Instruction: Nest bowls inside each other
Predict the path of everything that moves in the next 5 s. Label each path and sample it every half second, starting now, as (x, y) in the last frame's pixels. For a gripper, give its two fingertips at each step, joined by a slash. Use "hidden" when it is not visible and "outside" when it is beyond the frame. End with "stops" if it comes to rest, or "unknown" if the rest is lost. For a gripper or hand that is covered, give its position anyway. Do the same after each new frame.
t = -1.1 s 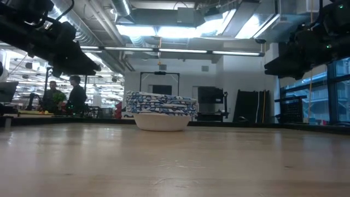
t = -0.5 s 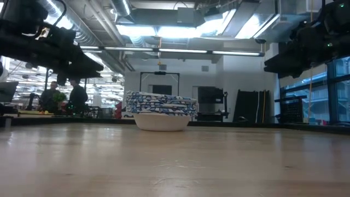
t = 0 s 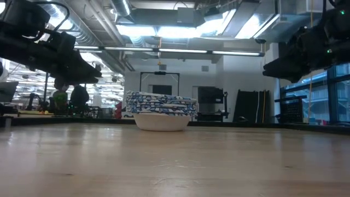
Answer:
right gripper: (263, 73)/(264, 67) (263, 77)/(264, 71) (263, 80)/(264, 74) stops

